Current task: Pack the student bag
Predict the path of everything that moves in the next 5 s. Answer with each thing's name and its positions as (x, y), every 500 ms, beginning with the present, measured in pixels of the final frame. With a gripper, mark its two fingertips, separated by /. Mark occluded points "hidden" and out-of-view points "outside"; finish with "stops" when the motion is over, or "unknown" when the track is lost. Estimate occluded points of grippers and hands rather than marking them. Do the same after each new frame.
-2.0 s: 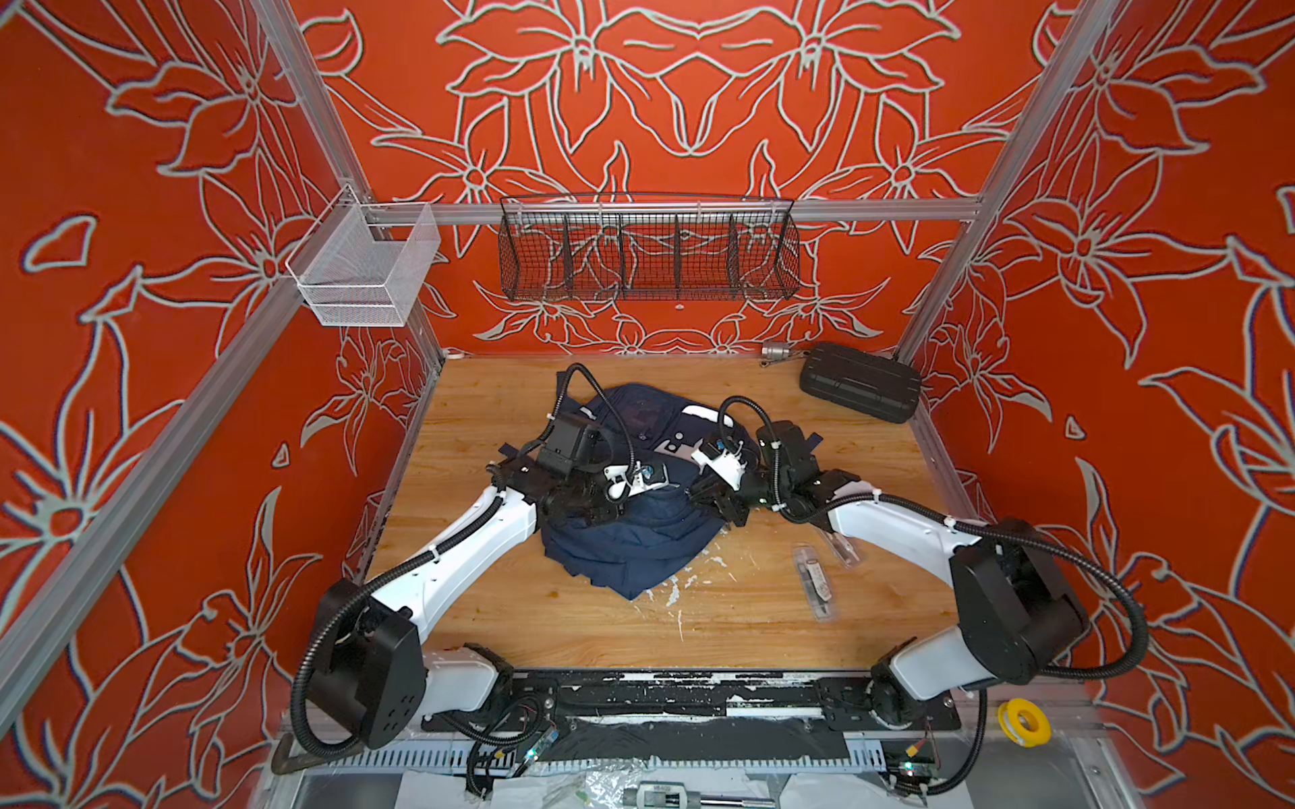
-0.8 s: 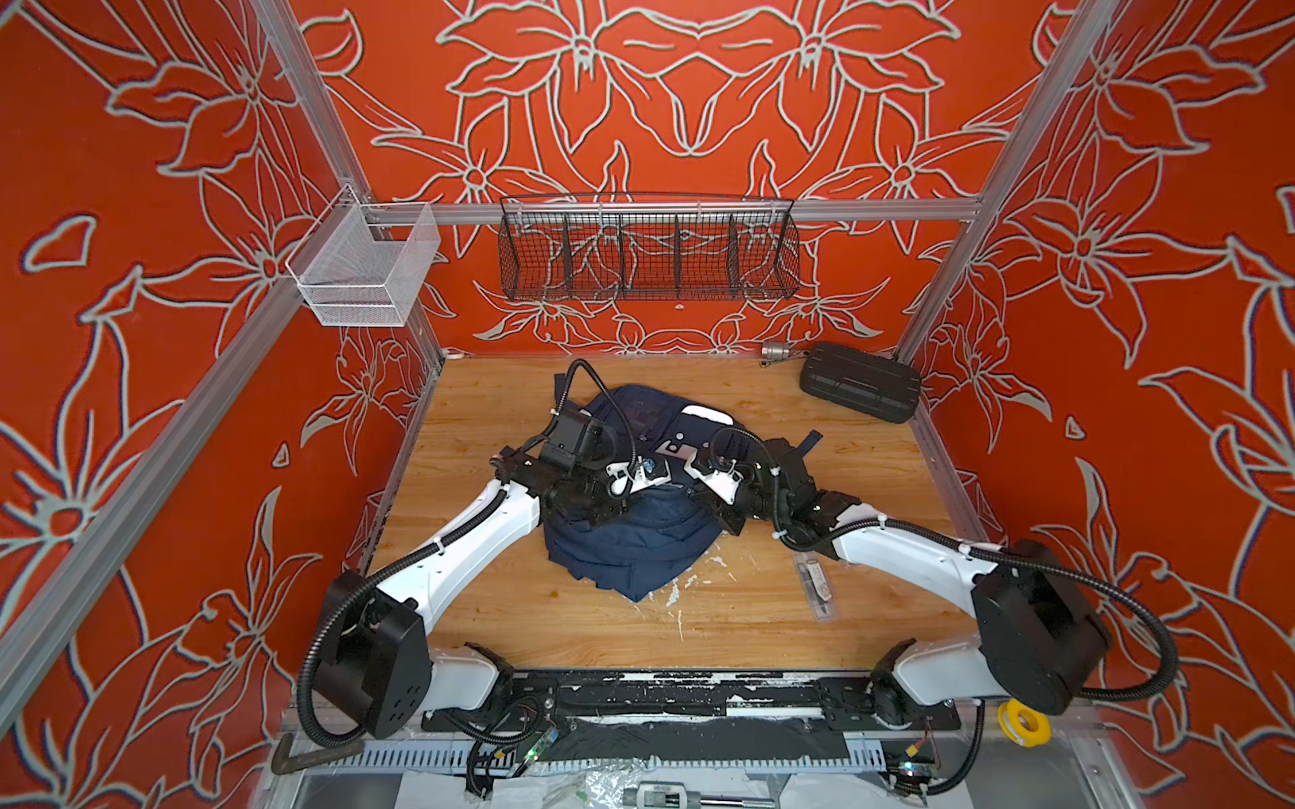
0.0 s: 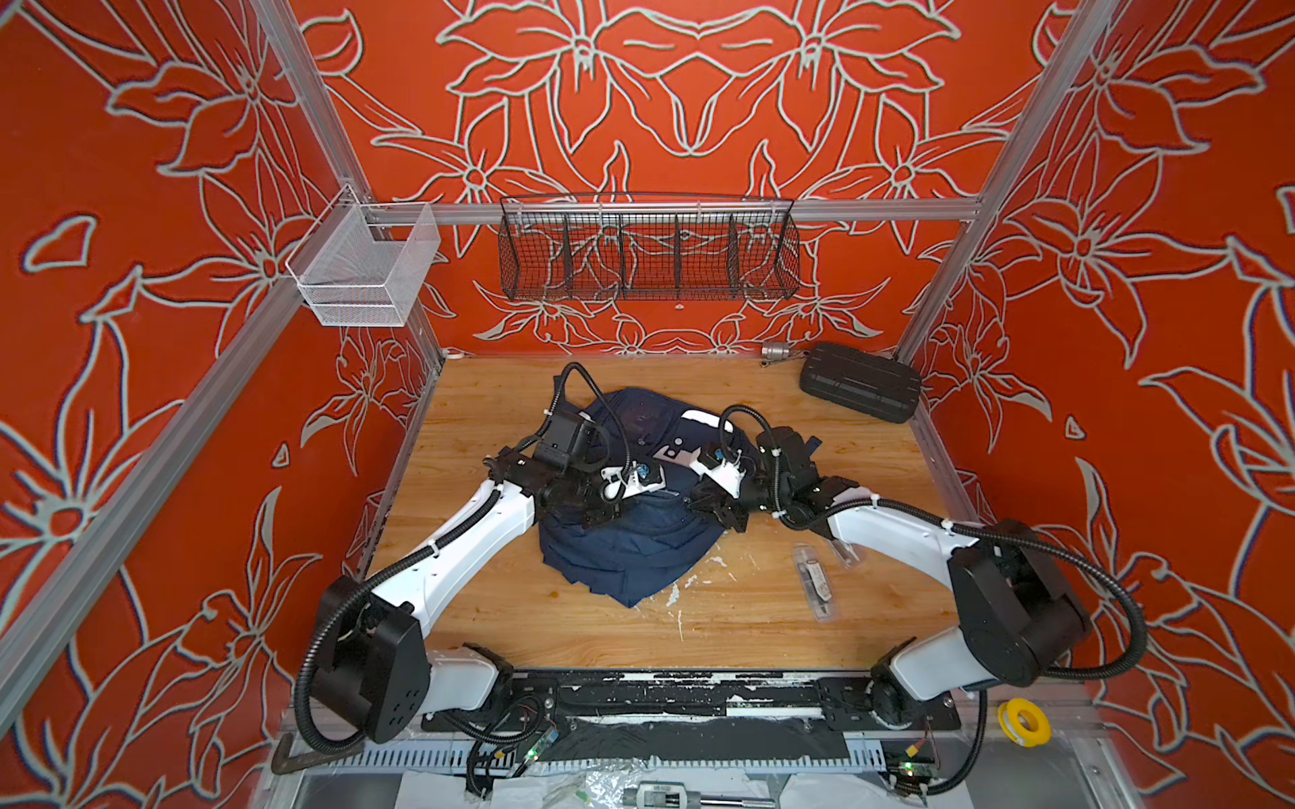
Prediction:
left gripper: (603, 522)/(611, 516) (601, 522)/(609, 516) (601, 522)/(609, 516) (610, 521)/(618, 515) (619, 519)/(627, 513) (627, 517)/(636, 511) (636, 514)/(646, 508) (619, 529)/(630, 522) (602, 532)/(614, 524) (620, 519)/(631, 512) (642, 507)/(653, 501)
right gripper: (694, 502)/(698, 493) (690, 502)/(694, 493) (692, 504)/(696, 496) (690, 491)/(694, 483) (689, 482)/(693, 474) (693, 484)/(697, 476) (697, 487)/(701, 479) (698, 487)/(702, 479) (690, 494)/(694, 486) (693, 478)/(697, 470) (697, 466)/(701, 458)

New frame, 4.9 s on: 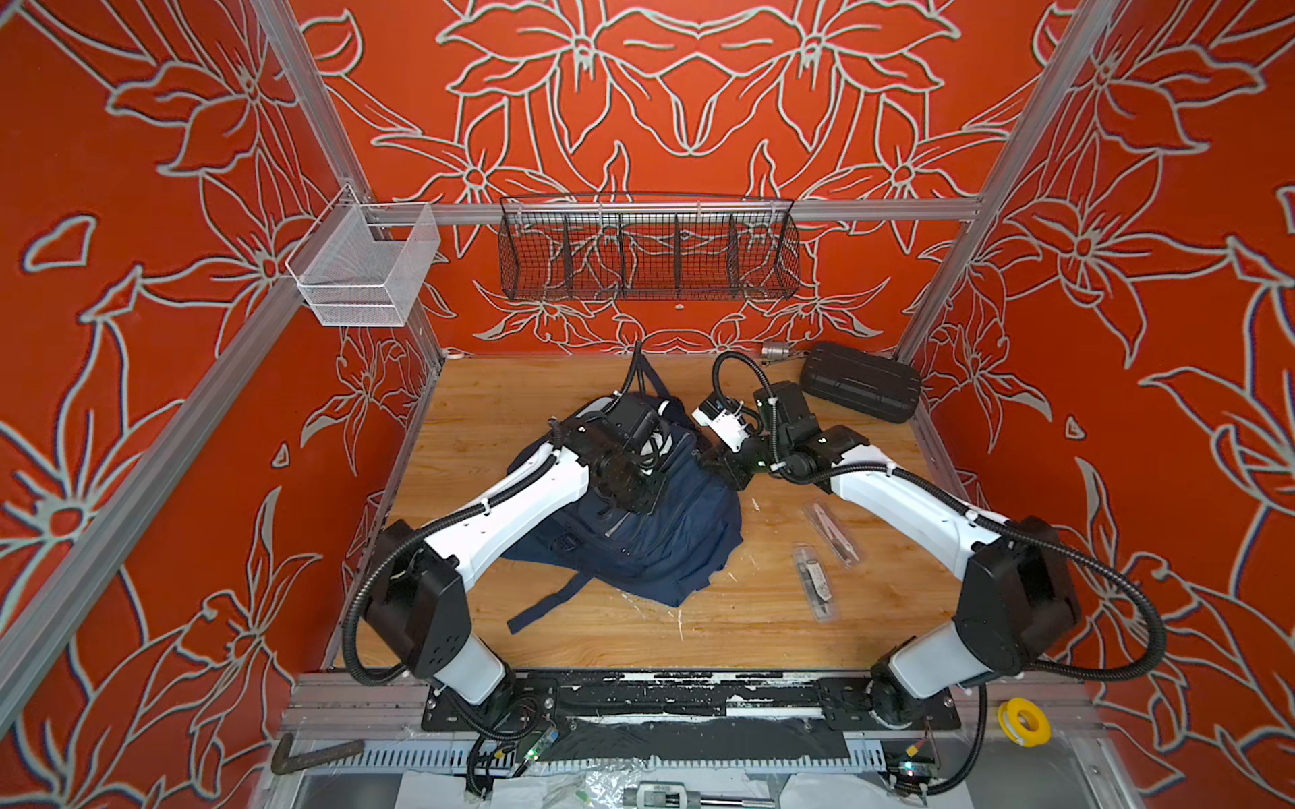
left gripper: (639, 510)/(650, 504) (649, 485)/(659, 476) (660, 474)/(670, 466) (673, 469)/(683, 465) (685, 464)/(696, 463) (678, 447)/(691, 442) (642, 436)/(654, 428) (641, 432)/(652, 424) (648, 429)/(658, 421) (659, 432)/(669, 425) (670, 437)/(682, 430)
right gripper: (700, 459)/(704, 451) (688, 482)/(692, 473) (693, 496)/(697, 488) (702, 511)/(706, 503) (711, 527)/(715, 519) (704, 543)/(708, 535) (696, 513)/(700, 505) (695, 517)/(699, 509) (694, 535)/(698, 526) (691, 541)/(695, 533) (688, 544)/(692, 536)

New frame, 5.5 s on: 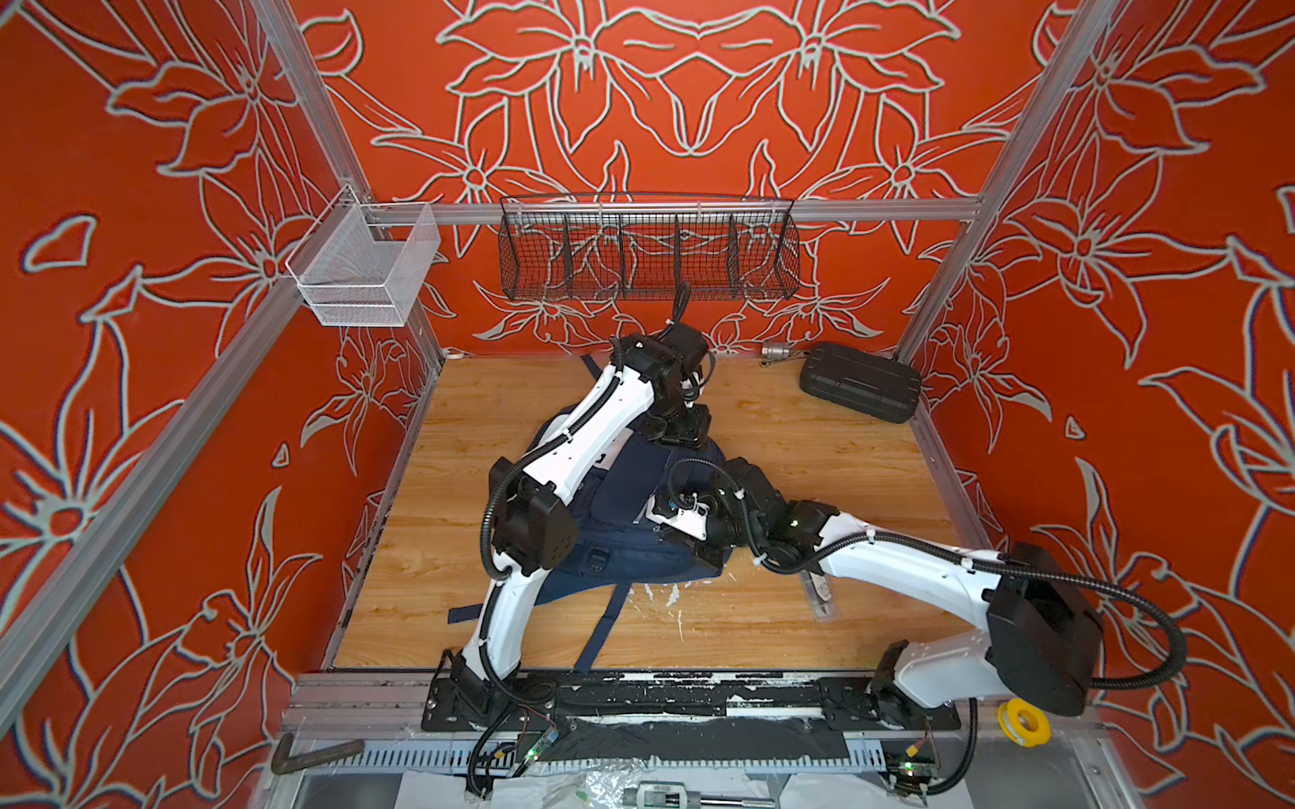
left gripper: (682, 441)/(694, 435) (675, 461)/(687, 458) (670, 456)/(682, 450) (668, 442)/(680, 434) (665, 433)/(677, 425) (662, 424)/(674, 416) (655, 432)/(666, 423) (655, 435)/(665, 426) (657, 428)/(667, 420) (640, 427)/(650, 418) (631, 433)/(641, 423)
right gripper: (684, 548)/(688, 540) (683, 548)/(687, 540) (681, 541)/(685, 533) (677, 531)/(681, 523) (672, 522)/(676, 514) (667, 513)/(671, 505) (670, 506)/(674, 498) (673, 504)/(677, 496) (675, 505)/(679, 497) (684, 498)/(687, 490) (722, 487)/(723, 473)

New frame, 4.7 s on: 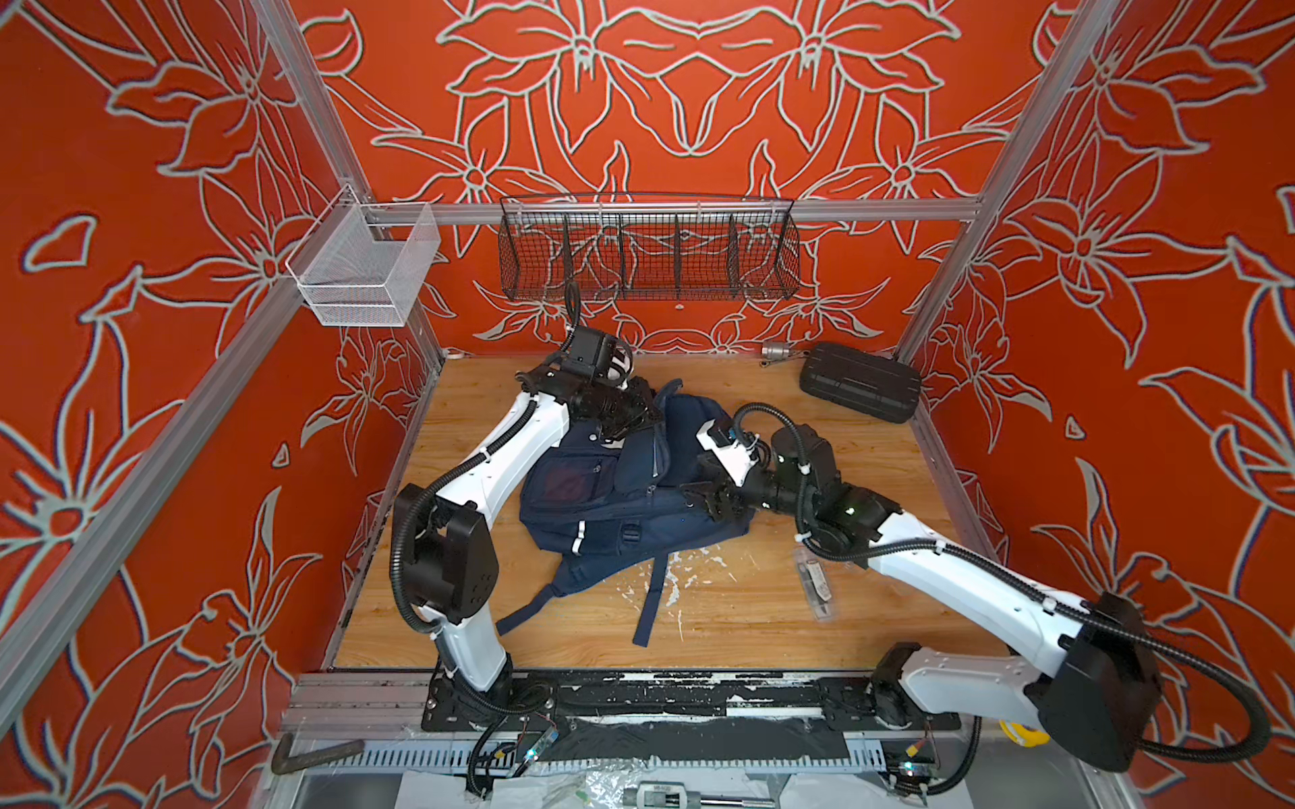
clear case with black and white stationery: (813, 582) (813, 582) (813, 582) (813, 582) (813, 582) (813, 582) (803, 540) (793, 479) (784, 470) (772, 464) (761, 461)
left gripper: (633, 427)/(643, 417) (630, 437)/(640, 427) (645, 437)/(654, 425) (685, 431)/(689, 411) (682, 441)/(686, 416) (680, 447)/(684, 421) (683, 464)/(691, 443) (678, 473)/(694, 465) (682, 472)/(699, 468) (677, 461)/(692, 458) (668, 447)/(680, 443)
right gripper: (688, 496)/(690, 487) (745, 482)/(746, 464) (771, 519)/(774, 496) (791, 562)/(797, 538) (797, 584)/(815, 577) (801, 593)/(823, 597) (792, 556)/(805, 547) (781, 502)/(789, 487) (773, 492)/(782, 478) (763, 487)/(771, 473) (741, 480)/(748, 467)

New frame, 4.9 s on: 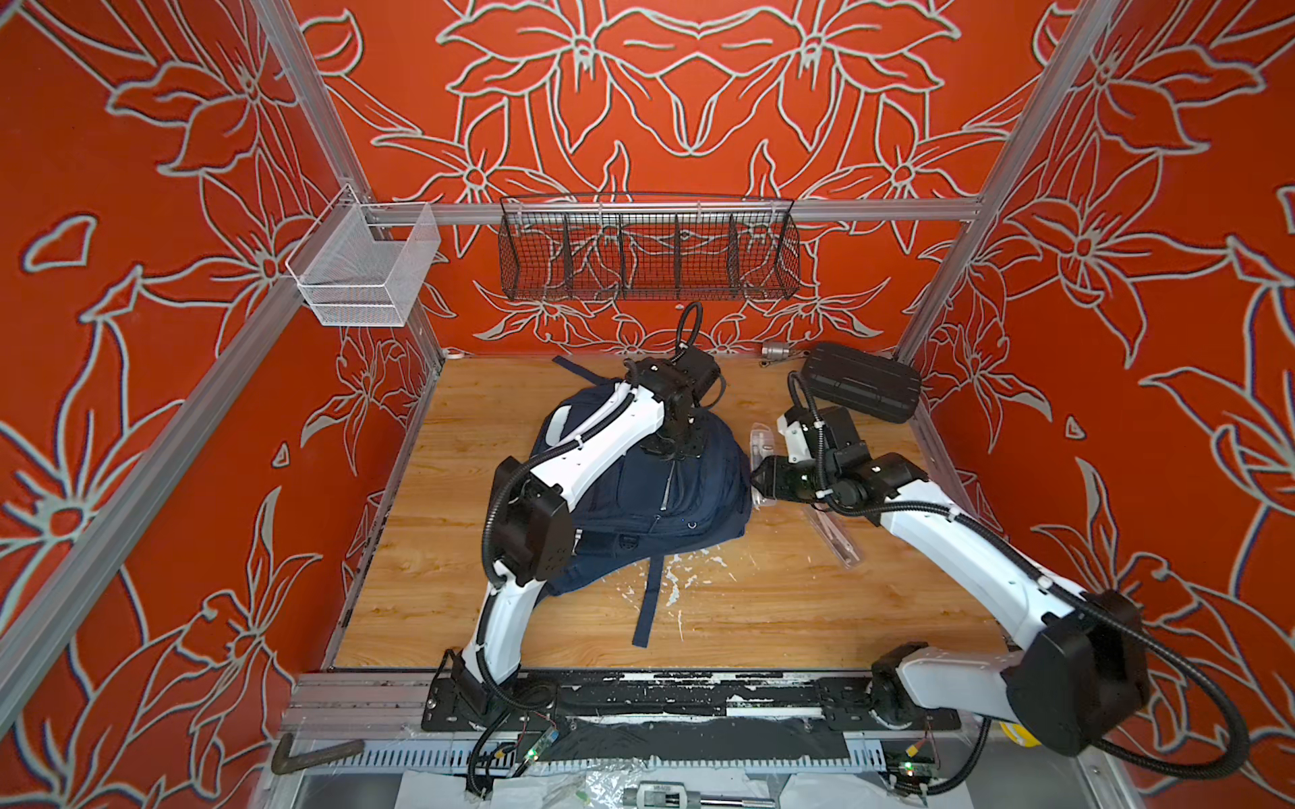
clear case with pink pen: (834, 534) (834, 534) (834, 534) (834, 534) (834, 534) (832, 536) (825, 536) (815, 532) (808, 504) (801, 481) (759, 475)
left gripper: (670, 449)/(682, 445) (660, 440)/(670, 433) (659, 441)/(669, 432) (665, 448)/(675, 438) (673, 456)/(684, 447) (680, 457)/(691, 447) (681, 454)/(691, 442) (678, 461)/(688, 449) (687, 469)/(699, 461) (694, 475)/(708, 473) (676, 471)/(689, 465)
right gripper: (753, 483)/(761, 469) (692, 469)/(699, 456) (703, 480)/(707, 462) (762, 507)/(763, 480) (795, 526)/(799, 497) (805, 534)/(816, 509) (805, 532)/(819, 515) (803, 528)/(817, 518) (797, 500)/(810, 489) (791, 477)/(803, 465) (750, 473)/(759, 461)

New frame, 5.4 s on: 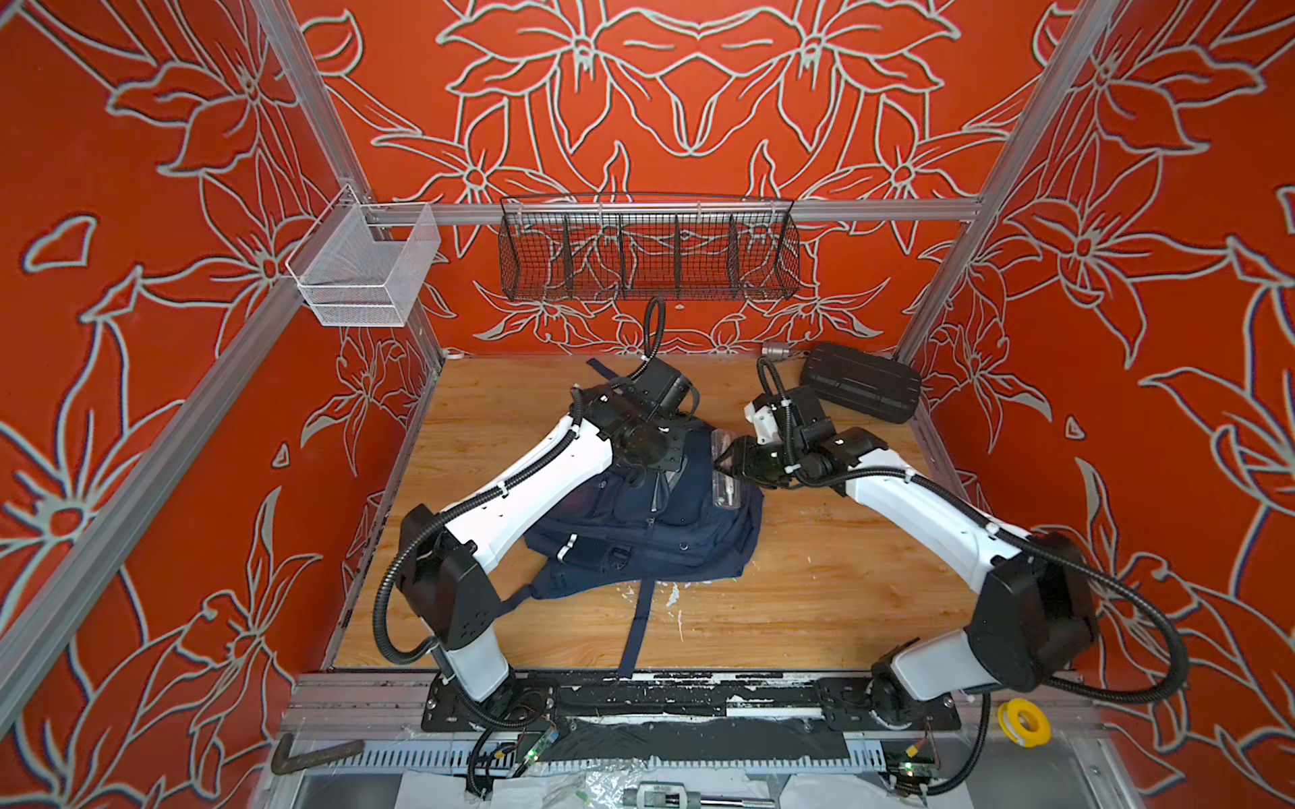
clear case with pink pen: (724, 469) (689, 479) (687, 477) (690, 477) hidden hidden hidden hidden hidden hidden hidden
left gripper: (662, 467)/(674, 459) (667, 466)/(679, 458) (670, 463)/(682, 454) (667, 470)/(679, 464) (653, 503)/(665, 497) (640, 536)/(650, 530) (636, 549)/(646, 543) (654, 528)/(664, 521) (671, 510)/(682, 502) stops
right gripper: (716, 469)/(724, 457) (684, 472)/(690, 460) (693, 465)/(699, 448) (736, 475)/(748, 451) (733, 483)/(743, 461) (730, 491)/(739, 471) (732, 481)/(737, 462) (739, 485)/(742, 469) (736, 517)/(740, 505) (708, 512)/(712, 504) (708, 512)/(712, 504)

